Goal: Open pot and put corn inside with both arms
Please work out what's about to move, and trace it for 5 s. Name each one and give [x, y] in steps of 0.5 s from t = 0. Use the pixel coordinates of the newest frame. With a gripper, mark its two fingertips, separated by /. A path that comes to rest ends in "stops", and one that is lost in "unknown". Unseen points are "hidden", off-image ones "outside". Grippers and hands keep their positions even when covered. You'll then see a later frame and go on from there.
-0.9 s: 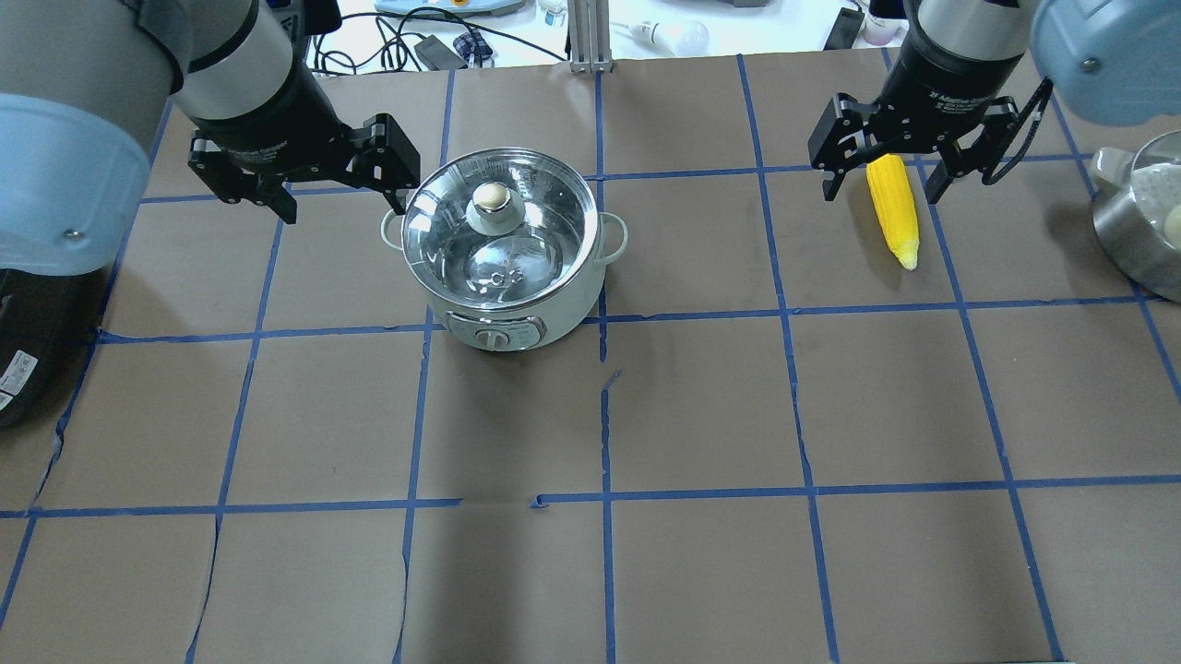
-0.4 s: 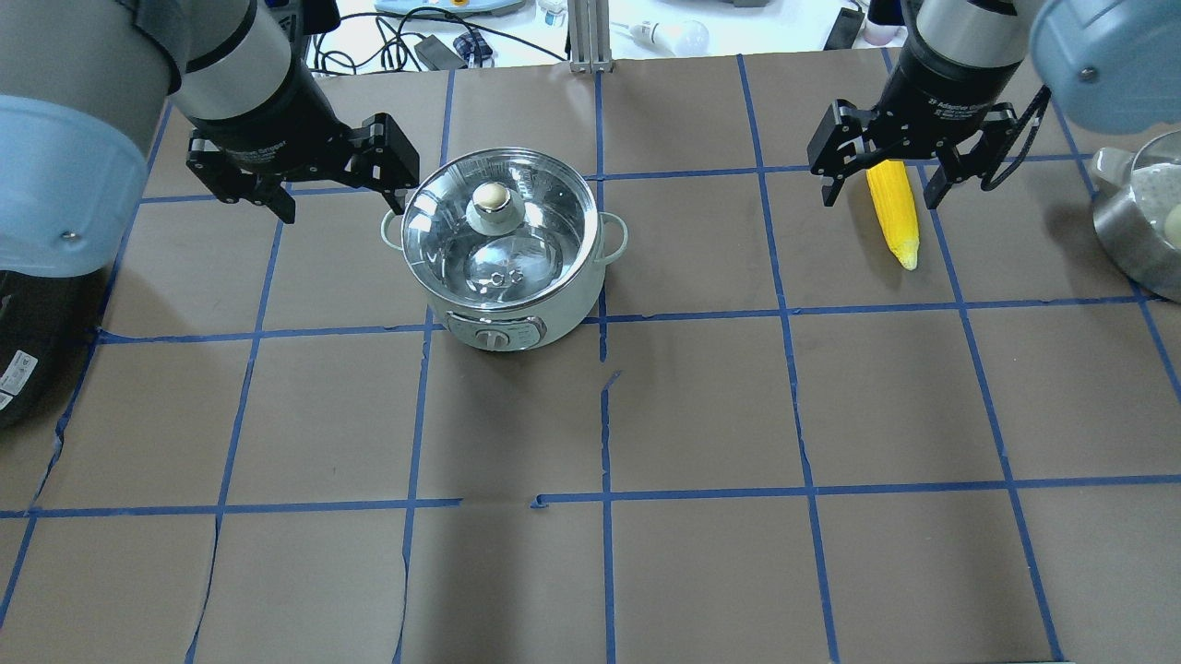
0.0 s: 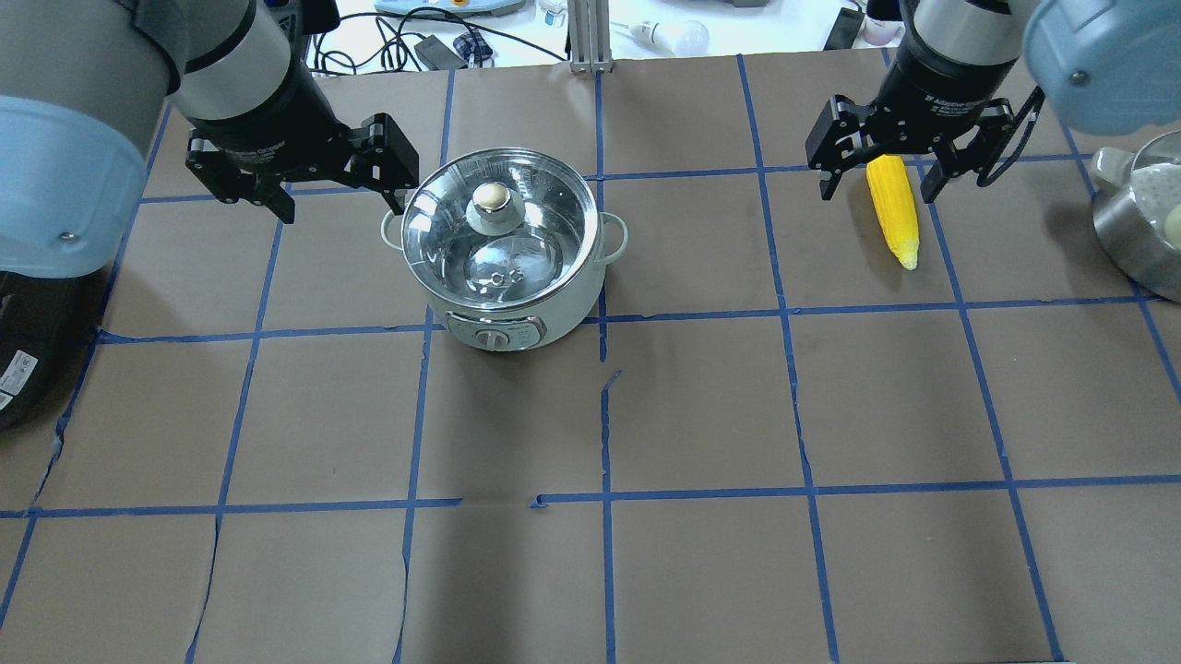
robot's left gripper: [297, 214]/[397, 206] [295, 216]/[396, 207] [295, 218]/[396, 209] [295, 218]/[396, 209] [296, 218]/[396, 209] [296, 217]/[397, 209] [296, 224]/[396, 216] [304, 218]/[401, 210] [376, 153]/[459, 144] [447, 176]/[519, 168] [461, 200]/[522, 195]
robot's right gripper: [828, 193]/[920, 196] [827, 192]/[919, 195] [827, 192]/[919, 195] [827, 194]/[919, 197] [828, 194]/[919, 197] [858, 172]/[945, 177] [881, 176]/[958, 180] [884, 186]/[953, 183] [871, 203]/[933, 198] [865, 213]/[923, 208] [880, 210]/[907, 208]

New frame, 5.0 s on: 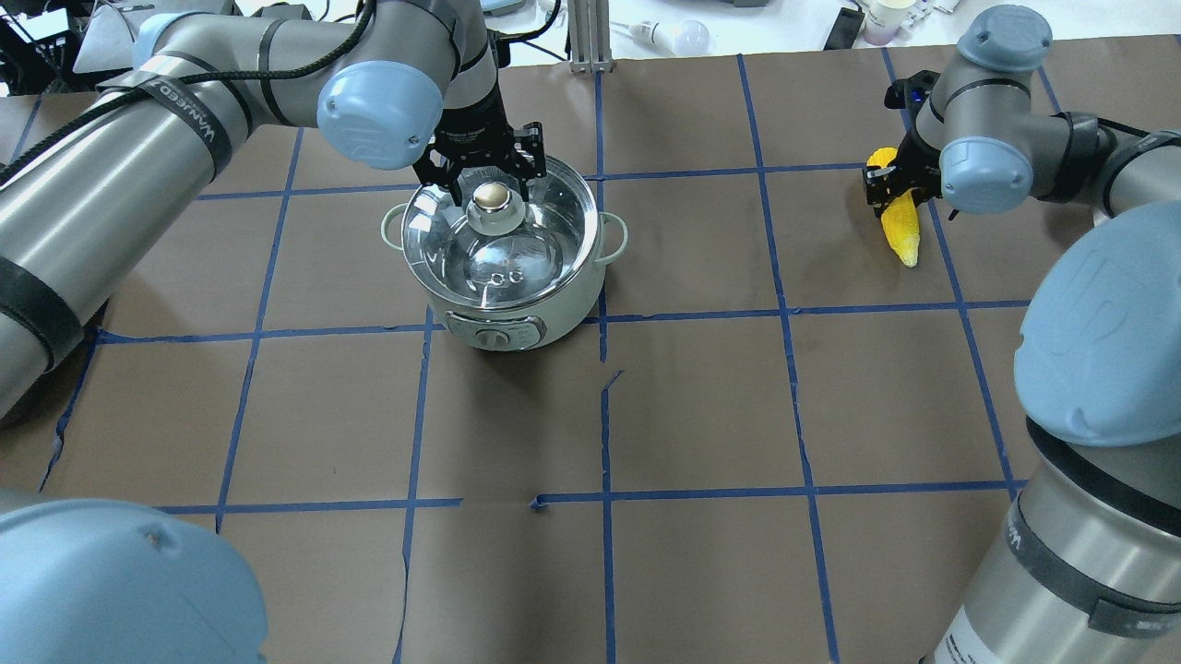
glass pot lid: [500, 227] [498, 225] [437, 201] [348, 191] [276, 226] [254, 269] [258, 302] [260, 321] stops
yellow corn cob: [895, 205] [898, 171] [802, 154] [676, 158] [568, 191] [521, 219] [517, 236] [515, 245] stops
robot's left gripper: [461, 200]/[522, 195] [473, 202]/[511, 199] [435, 171]/[475, 167] [316, 160]/[356, 157] [237, 200]/[273, 199] [231, 258]/[265, 258] [232, 299]/[265, 297] [213, 296]/[274, 294] [209, 246]/[279, 246] [255, 164]/[343, 170] [297, 162]/[397, 170]
robot's right gripper: [880, 210]/[907, 208] [884, 176]/[914, 176] [794, 146]/[818, 147] [664, 148]/[689, 150] [551, 183]/[577, 184] [511, 207]/[536, 209] [487, 209]/[550, 216] [556, 168]/[628, 179] [740, 106]/[821, 122] [821, 113]/[909, 132] [800, 139]/[893, 155]

